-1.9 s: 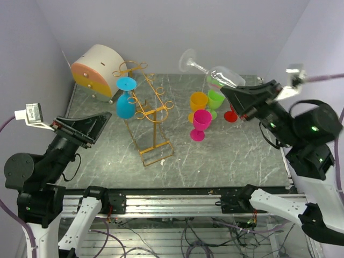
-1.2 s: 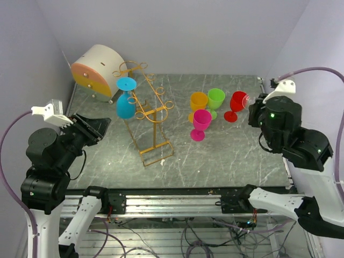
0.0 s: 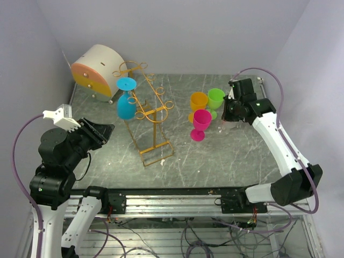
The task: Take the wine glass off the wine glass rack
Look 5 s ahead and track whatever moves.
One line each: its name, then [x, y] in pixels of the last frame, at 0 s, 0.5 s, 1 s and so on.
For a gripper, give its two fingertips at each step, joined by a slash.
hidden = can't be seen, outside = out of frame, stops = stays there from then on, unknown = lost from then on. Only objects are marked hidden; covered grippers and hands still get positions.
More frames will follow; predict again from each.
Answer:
clear wine glass: [231, 122] [223, 120] [220, 119] stops
robot's left gripper: [109, 127]/[113, 125] [110, 128]/[114, 126] [110, 129]/[115, 126] [110, 128]/[116, 125] [107, 120]/[113, 116] [116, 97]/[120, 90] [119, 88]/[121, 84] [117, 86]/[120, 82] [113, 90]/[117, 85] [116, 88]/[119, 84] [119, 85]/[120, 83]
robot's right gripper: [224, 118]/[225, 118] [219, 116]/[220, 116] [216, 116]/[218, 116] [215, 114]/[218, 114] [210, 108]/[214, 108] [213, 116]/[217, 115] [216, 115]/[220, 115] stops

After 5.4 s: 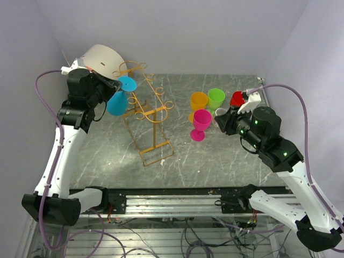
blue wine glass: [120, 97] [118, 100] [116, 103] [118, 101] [116, 98] [111, 97] [116, 98] [130, 98] [134, 100] [137, 101] [144, 103]
robot's left gripper: [119, 83]/[119, 83] [116, 86]/[116, 86] [111, 92]/[111, 92] [112, 91]/[112, 91] [108, 87]/[108, 87] [101, 88]/[101, 88] [85, 97]/[85, 97] [107, 95]/[107, 95] [105, 101]/[105, 101] [104, 102]/[104, 102] [108, 102]/[108, 102]
robot's right gripper: [216, 117]/[220, 116] [215, 116]/[219, 116] [214, 117]/[218, 116] [214, 118]/[217, 117] [213, 118]/[216, 118] [212, 118]/[215, 118] [198, 122]/[201, 120] [183, 123]/[180, 113] [174, 114]/[169, 104] [170, 114]/[162, 104] [159, 112]/[158, 111]

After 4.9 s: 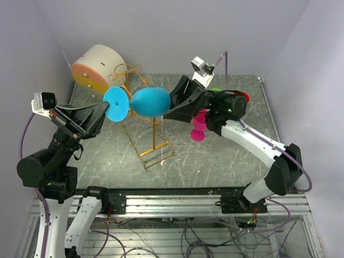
blue wine glass: [140, 103] [157, 102] [220, 81] [260, 103] [257, 122] [245, 127] [241, 129] [240, 132] [238, 128] [237, 125] [236, 125]
robot's left gripper: [108, 101]/[108, 101] [113, 103]/[107, 102] [103, 107]/[105, 103] [84, 128]/[90, 123] [83, 136]/[90, 131] [87, 143]/[94, 138] [86, 143]/[93, 139] [86, 143]/[93, 139] [86, 143]/[93, 138] [86, 143]/[93, 138] [84, 144]/[93, 138]
robot's right gripper: [163, 115]/[156, 107] [170, 117]/[170, 116] [221, 84]/[222, 84] [252, 118]/[253, 118] [247, 126]/[248, 126] [235, 128]/[236, 128] [233, 130]/[234, 131] [233, 132]/[234, 133] [230, 114]/[241, 116] [217, 109]/[226, 108] [219, 119]/[232, 119]

